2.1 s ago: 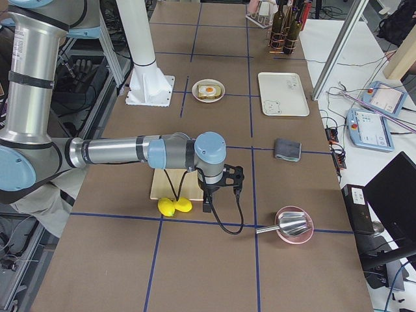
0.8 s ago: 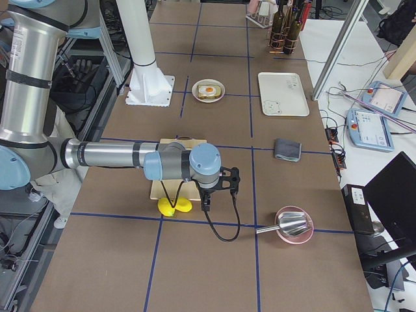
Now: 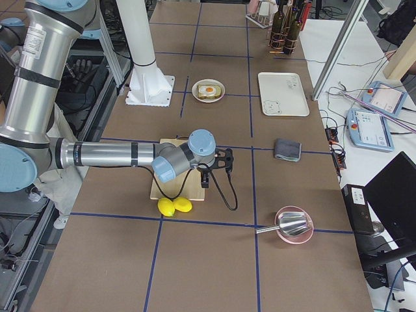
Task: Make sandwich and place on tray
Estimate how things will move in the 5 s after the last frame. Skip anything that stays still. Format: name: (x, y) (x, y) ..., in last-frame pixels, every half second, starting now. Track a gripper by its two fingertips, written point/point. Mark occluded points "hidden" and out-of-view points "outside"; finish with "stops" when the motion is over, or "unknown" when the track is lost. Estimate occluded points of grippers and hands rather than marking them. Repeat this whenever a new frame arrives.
bread slice: hidden hidden hidden (190, 161) (190, 161) (190, 161) (191, 157) (194, 144) (197, 130) (200, 116) (205, 104)
robot's right gripper: (206, 161)/(206, 181) (202, 151)/(201, 169) (193, 151)/(192, 167) (189, 153)/(188, 168) (188, 158)/(186, 171) (187, 164)/(186, 167) (187, 162)/(187, 164) (186, 160)/(186, 161) (189, 144)/(189, 144) (202, 113)/(202, 113) (207, 89)/(206, 90)

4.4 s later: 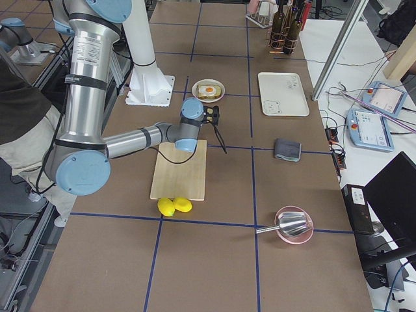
bread slice: (200, 119) (204, 106) (208, 94) (210, 88) stops
robot's left gripper: outside outside outside outside outside outside (232, 10)/(228, 10) (227, 37)/(226, 37) (214, 61)/(214, 64) (207, 74)/(207, 77) (207, 78)/(207, 81)
robot's right gripper: (200, 118)/(200, 119) (206, 93)/(206, 94) (208, 86)/(208, 87) (210, 88)/(209, 89) (209, 90)/(208, 91) (209, 87)/(209, 93) (216, 86)/(213, 101) (221, 102)/(217, 118) (220, 113)/(216, 130) stops

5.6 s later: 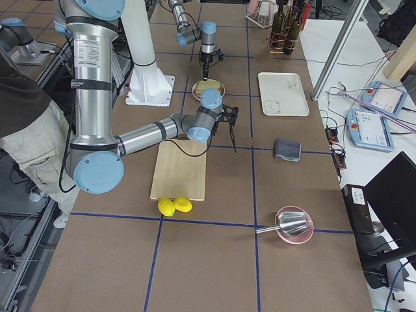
bread slice: (209, 87) (207, 86) (214, 85) (234, 84) (254, 83) (271, 85) (279, 87) stops
white plate with egg toast: (209, 91) (208, 90) (215, 89) (235, 87) (256, 86) (273, 87) (281, 89) stops
robot's left gripper: (205, 81)/(205, 83) (205, 82)/(205, 82) (207, 80)/(207, 80) (223, 74)/(223, 74) (246, 75)/(247, 75) (265, 78)/(265, 78) (269, 81)/(270, 81) (271, 82)/(271, 82) (268, 81)/(273, 82) (259, 67)/(262, 68) (250, 35)/(250, 38)
robot's right gripper: (219, 115)/(215, 131) (219, 114)/(215, 131) (219, 114)/(214, 130) (217, 114)/(212, 131) (216, 115)/(212, 131) (216, 115)/(212, 131) (217, 114)/(212, 130) (217, 114)/(212, 130) (217, 114)/(212, 130) (223, 121)/(218, 138) (227, 141)/(224, 158)

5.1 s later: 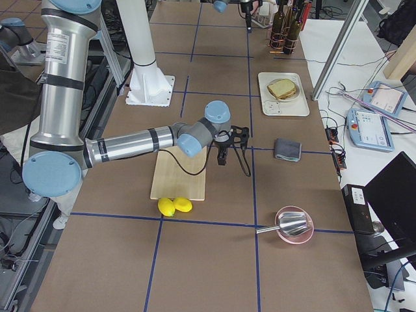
robot's left gripper: (249, 29)/(249, 32) (248, 1)/(245, 6) outside outside outside outside outside stops
robot's right gripper: (226, 146)/(224, 164) (217, 174)/(218, 194) (206, 186)/(208, 208) (203, 186)/(205, 207) (203, 183)/(206, 205) stops

